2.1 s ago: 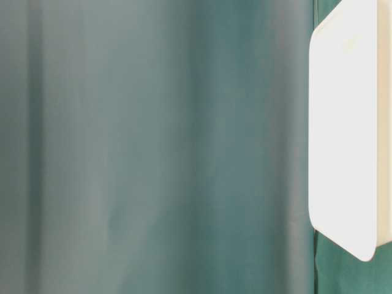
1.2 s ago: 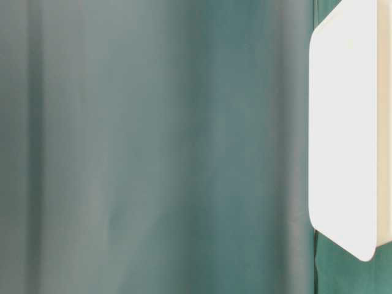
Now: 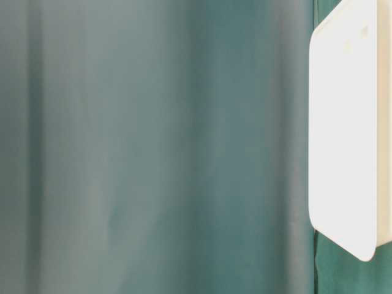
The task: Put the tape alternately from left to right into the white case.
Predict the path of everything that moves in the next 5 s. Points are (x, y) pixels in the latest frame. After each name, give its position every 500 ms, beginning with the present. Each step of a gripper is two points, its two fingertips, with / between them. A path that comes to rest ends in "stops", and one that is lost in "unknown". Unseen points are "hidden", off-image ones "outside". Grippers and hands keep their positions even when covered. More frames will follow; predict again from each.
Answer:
right gripper: outside (203, 3)/(217, 0) (242, 22)/(260, 5) (260, 27)/(277, 6) (267, 24)/(283, 1) (276, 12)/(295, 0) outside outside outside outside outside
left gripper: outside (216, 286)/(232, 293) (266, 268)/(282, 287) (284, 261)/(301, 281) (285, 260)/(301, 280) (285, 260)/(301, 279) (285, 259)/(301, 278) (291, 260)/(308, 277) (296, 260)/(313, 276) stops

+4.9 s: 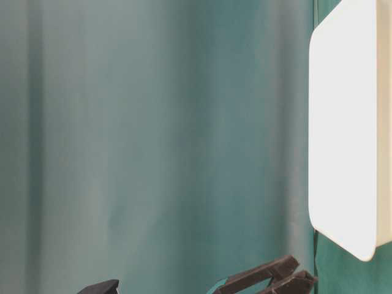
black tape roll: hidden hidden (379, 26) (357, 66) (332, 111) (326, 117) (321, 122) (333, 123) (345, 124) stops
right gripper: outside outside (360, 38)/(371, 28) (339, 76)/(349, 67) (315, 118)/(323, 110) (311, 121)/(319, 116) (309, 124)/(315, 121) (300, 126)/(315, 125) (292, 128)/(316, 129) (294, 122)/(325, 115) (310, 103)/(351, 82)
left gripper: (295, 259)/(312, 275) (295, 259)/(312, 275) (296, 259)/(313, 275) (298, 260)/(316, 276) (301, 260)/(319, 276) (303, 260)/(321, 276) (304, 260)/(323, 276) stops

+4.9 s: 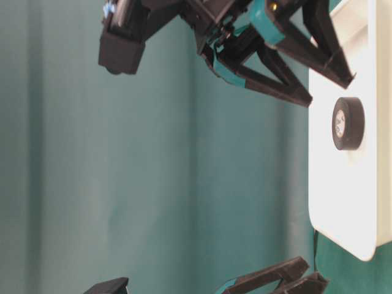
left gripper: (305, 261)/(324, 277) (311, 265)/(331, 285) outside outside outside outside outside outside outside outside outside

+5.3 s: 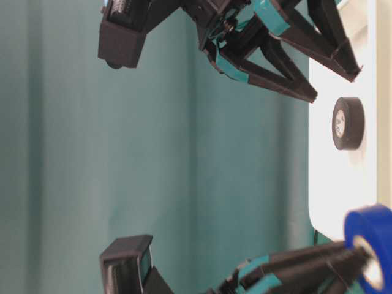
blue tape roll: (376, 252) (326, 216) (328, 199) (352, 195) (361, 194) stops
right gripper: (315, 99)/(356, 77) (315, 99)/(356, 77) (315, 99)/(356, 77) (315, 99)/(356, 77) (315, 99)/(356, 77) (315, 98)/(356, 76) (316, 98)/(357, 75) (317, 98)/(359, 75) (336, 87)/(378, 55) (358, 82)/(391, 43) (382, 95)/(391, 58)
left gripper: (355, 246)/(367, 256) (308, 213)/(317, 216) (311, 199)/(318, 201) (306, 199)/(321, 197) (301, 201)/(323, 195) (303, 208)/(329, 210) (307, 218)/(337, 232) (317, 231)/(353, 254) (320, 233)/(356, 259) stops

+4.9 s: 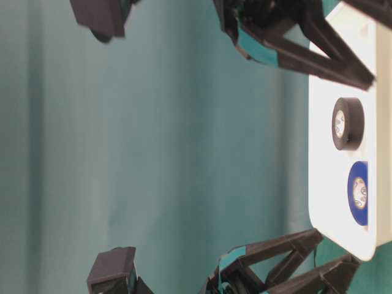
yellow tape roll: hidden hidden hidden hidden hidden hidden hidden hidden hidden (343, 111) (332, 114)
right gripper: (372, 85)/(391, 46) (391, 160)/(391, 134) (391, 216)/(391, 199) (391, 231)/(391, 220) (391, 235)/(391, 228) (391, 223)/(391, 217) (387, 193)/(388, 185) (366, 163)/(370, 157) (344, 134)/(351, 129) (327, 117)/(336, 113) (319, 117)/(326, 115)

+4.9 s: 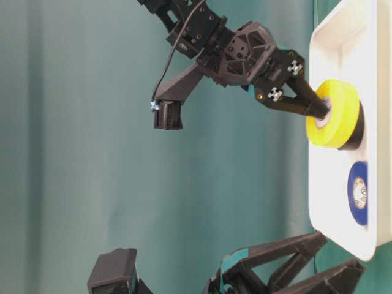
yellow tape roll: (333, 113) (330, 117) (358, 118) (364, 118) stops
right gripper: (320, 117)/(327, 114) (317, 119)/(324, 117) (310, 121)/(327, 120) (309, 119)/(331, 120) (311, 115)/(337, 119) (320, 93)/(348, 88) (326, 73)/(354, 59) (328, 64)/(356, 47) (330, 64)/(360, 46) stops
left gripper: (324, 236)/(363, 263) (324, 236)/(363, 263) (324, 236)/(363, 263) (324, 236)/(363, 263) (324, 236)/(363, 263) (325, 237)/(364, 264) (331, 243)/(369, 271) (343, 255)/(379, 282) (359, 274)/(391, 293) (365, 270)/(391, 292) (391, 270)/(391, 293)

